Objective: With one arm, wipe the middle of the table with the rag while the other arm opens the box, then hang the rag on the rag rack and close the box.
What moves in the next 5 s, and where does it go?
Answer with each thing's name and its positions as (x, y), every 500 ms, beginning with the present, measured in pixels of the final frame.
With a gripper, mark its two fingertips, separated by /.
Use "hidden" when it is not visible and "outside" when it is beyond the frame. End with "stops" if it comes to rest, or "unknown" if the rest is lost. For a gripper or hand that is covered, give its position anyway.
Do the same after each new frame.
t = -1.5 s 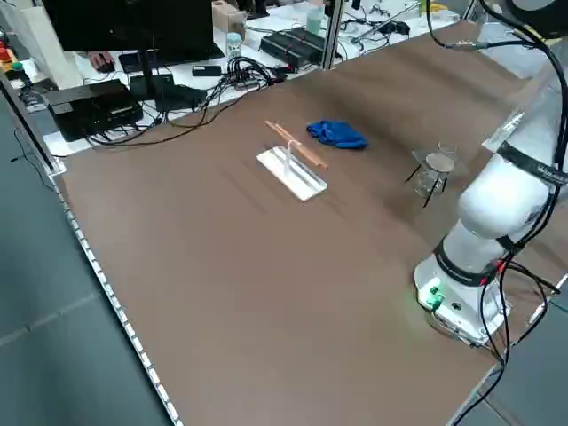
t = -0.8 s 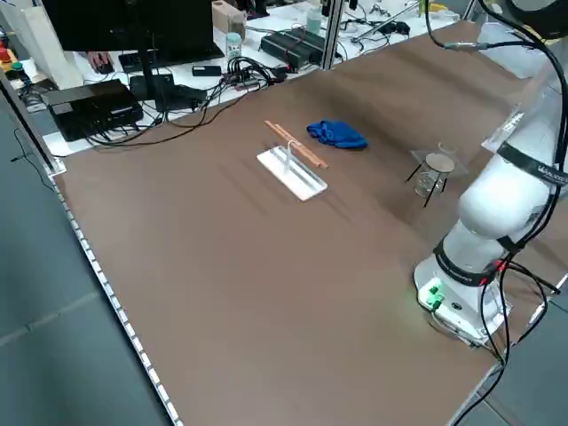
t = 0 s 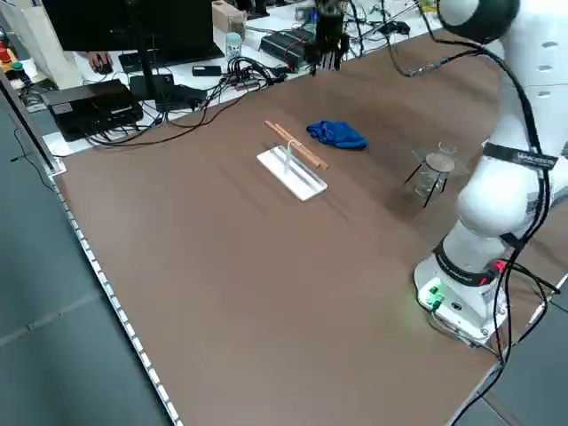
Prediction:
blue rag: (337, 134) (337, 134) (337, 134) (337, 134) (348, 127) (362, 117) (375, 108) (416, 99) (409, 104) (390, 111) (371, 119)
black robot gripper: (313, 75)/(337, 69) (314, 93)/(337, 87) (315, 112)/(336, 106) (316, 126)/(336, 120) (331, 118)/(347, 115) (351, 105)/(361, 104) (370, 91)/(375, 93) (407, 85)/(412, 87) (398, 93)/(402, 94) (377, 104)/(382, 105) (357, 114)/(361, 115)

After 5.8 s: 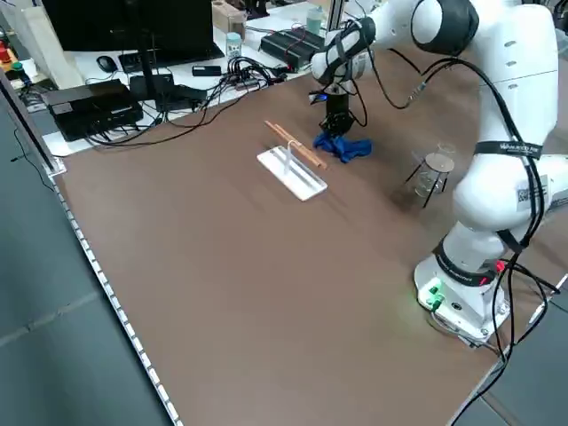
blue rag: (343, 147) (335, 154) (324, 144) (312, 130) (302, 119) (296, 124) (291, 129) (287, 133) stops
black robot gripper: (328, 140)/(333, 140) (317, 145)/(322, 144) (307, 132)/(312, 130) (298, 114)/(303, 113) (289, 102)/(296, 100) (281, 112)/(296, 109) (273, 121)/(297, 117) (266, 122)/(297, 118) (265, 98)/(295, 91) outside outside

